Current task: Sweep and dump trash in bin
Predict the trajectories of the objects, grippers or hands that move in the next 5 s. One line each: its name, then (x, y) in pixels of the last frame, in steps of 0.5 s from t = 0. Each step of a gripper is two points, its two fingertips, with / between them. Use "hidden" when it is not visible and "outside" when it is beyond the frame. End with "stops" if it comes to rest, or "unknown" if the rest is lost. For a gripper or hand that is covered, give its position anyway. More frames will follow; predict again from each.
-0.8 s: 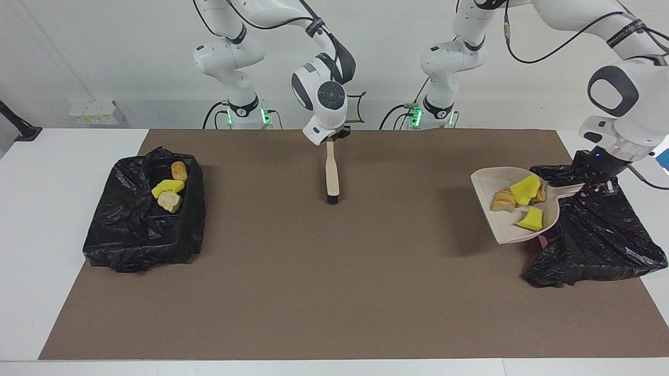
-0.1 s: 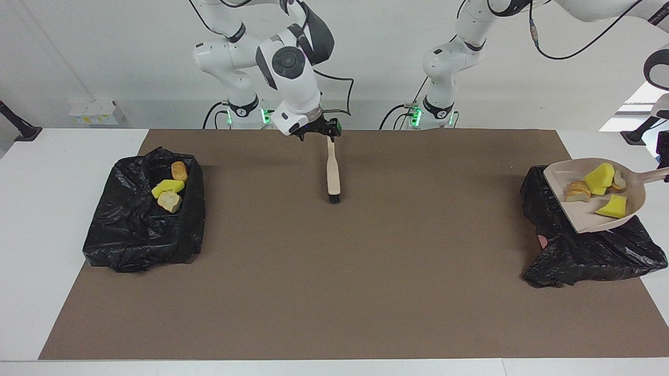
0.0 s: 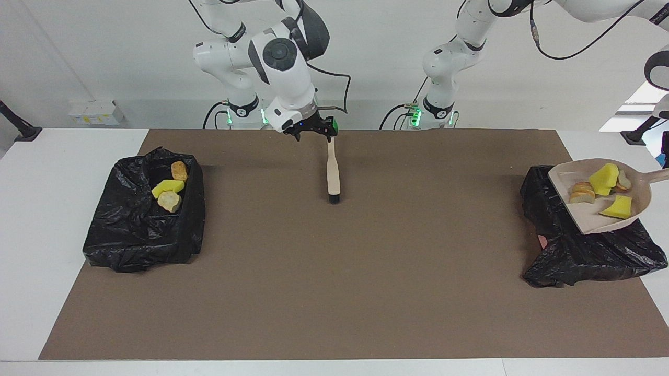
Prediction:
beige dustpan: (605, 195) (627, 198) (638, 198) (644, 183) (591, 201) (539, 217) (489, 232) (430, 229) (383, 247) (351, 259) (347, 258)
yellow sponge chunk: (603, 179) (616, 186) (565, 190) (557, 194) hidden (557, 194) stops
yellow sponge wedge: (618, 208) (635, 211) (618, 218) (620, 233) stops
golden croissant piece: (582, 193) (600, 202) (591, 210) (597, 223) hidden (597, 223) stops
pale bread piece: (621, 182) (632, 185) (573, 213) (572, 211) hidden (572, 211) stops
robot's left gripper: (668, 169)/outside outside outside outside (638, 154)/(649, 161) (566, 170)/(577, 175) (496, 179)/(508, 182) (429, 178)/(439, 180) (375, 209)/(385, 210) (343, 215)/(353, 216) (346, 219)/(374, 219)
robot's right gripper: (301, 139)/(329, 140) (233, 133)/(268, 135) (199, 113)/(238, 120) (191, 118)/(231, 125) (182, 118)/(219, 124) stops

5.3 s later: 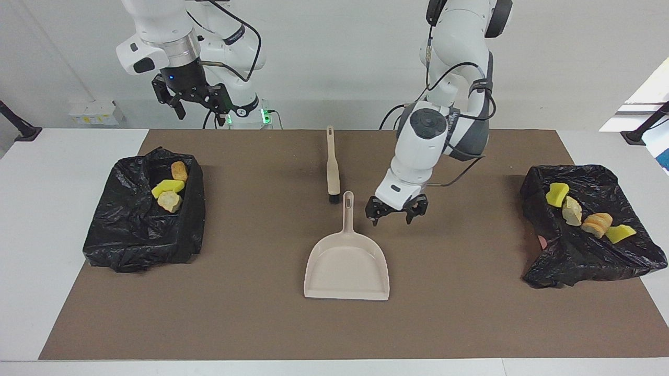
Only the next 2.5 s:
robot's left gripper: (375, 224)/(405, 222) (436, 228)/(468, 227) (493, 199)/(528, 202) (500, 164)/(536, 166) (499, 152)/(535, 154) (498, 147)/(534, 150)

